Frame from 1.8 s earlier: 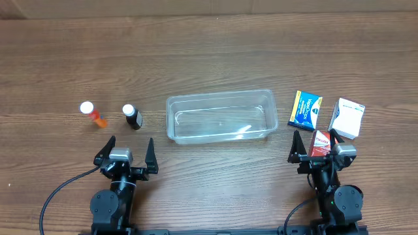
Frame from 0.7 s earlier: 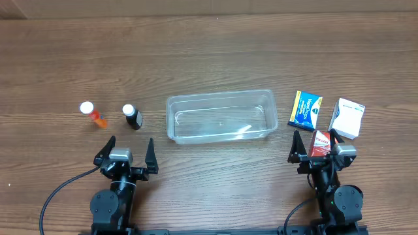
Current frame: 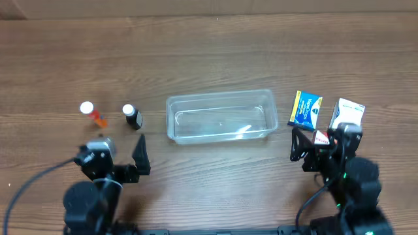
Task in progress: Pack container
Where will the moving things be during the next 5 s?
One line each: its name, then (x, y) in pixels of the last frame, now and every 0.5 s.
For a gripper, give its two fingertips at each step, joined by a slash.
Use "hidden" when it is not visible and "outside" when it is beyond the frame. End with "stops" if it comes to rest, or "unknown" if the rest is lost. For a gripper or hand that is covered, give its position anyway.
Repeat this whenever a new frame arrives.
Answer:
dark bottle with white cap: (132, 117) (132, 117) (132, 117) (147, 100) (173, 105) (184, 117) (180, 116) (177, 115) (176, 115) (176, 115) hidden
orange tube with white cap: (93, 114) hidden (93, 114) hidden (93, 114) (93, 114) (93, 114) (94, 116) (95, 118) (96, 120) (125, 124)
robot's left gripper: (105, 138)/(143, 138) (105, 138)/(144, 131) (117, 120)/(148, 110) (125, 117)/(133, 116) (175, 107)/(184, 107) (179, 114)/(186, 113) (174, 115)/(181, 114) (124, 88)/(161, 76) (72, 119)/(102, 100) (89, 114)/(96, 110) (135, 106)/(145, 105)
robot's right gripper: (295, 132)/(329, 132) (289, 135)/(325, 138) stops

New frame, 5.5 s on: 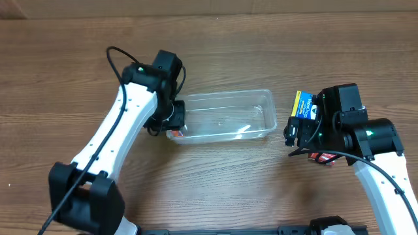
blue and yellow box: (305, 110) (305, 110) (305, 110) (305, 110) (305, 110) (267, 100) (255, 104) (252, 112) (250, 118) stops
robot's left gripper: (168, 129)/(176, 129) (156, 121)/(182, 120) (98, 97)/(140, 88) stops
robot's right gripper: (287, 135)/(323, 138) (288, 138)/(323, 141) (305, 98)/(337, 105) (294, 110)/(324, 115) (295, 113)/(318, 118) (249, 97)/(278, 93) (244, 118)/(269, 115) (246, 106)/(280, 104) (357, 90)/(391, 104) (335, 115)/(366, 124) (333, 121)/(358, 128)

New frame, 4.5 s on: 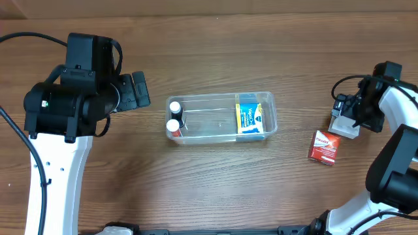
white box: (347, 118) (346, 118) (319, 80) (270, 100) (221, 119) stops
red Panadol box: (325, 148) (325, 148) (325, 148) (325, 148) (325, 148) (325, 148) (324, 147) (320, 145) (305, 139) (282, 130) (260, 122)
robot's left gripper: (100, 98)/(142, 89) (100, 97)/(142, 88) (100, 98)/(142, 89) (100, 102)/(141, 93) (100, 103)/(141, 94) (99, 104)/(141, 95) (99, 104)/(141, 95) (99, 104)/(141, 96) (99, 104)/(141, 96) (99, 105)/(141, 96) (86, 99)/(125, 86)
robot's right gripper: (335, 115)/(366, 124) (333, 121)/(358, 128) (303, 89)/(328, 90) (211, 122)/(234, 118) (211, 129)/(242, 124) (335, 107)/(369, 125) (308, 143)/(338, 153) (311, 147)/(331, 153) (270, 101)/(293, 98) (242, 123)/(268, 118) (277, 83)/(313, 84)

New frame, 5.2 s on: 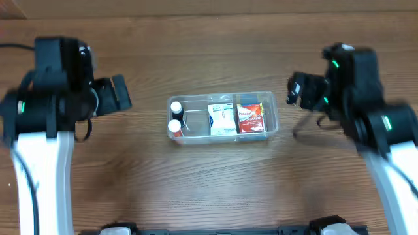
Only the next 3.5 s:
robot's left gripper: (86, 105)/(126, 93) (89, 181)/(131, 176) (89, 181)/(131, 176) (90, 181)/(131, 176) (90, 181)/(131, 176) (108, 154)/(143, 153) (115, 136)/(151, 141) (115, 136)/(151, 141)
robot's right gripper: (292, 87)/(332, 90) (305, 149)/(343, 153) (302, 151)/(341, 146) (290, 135)/(325, 130) stops

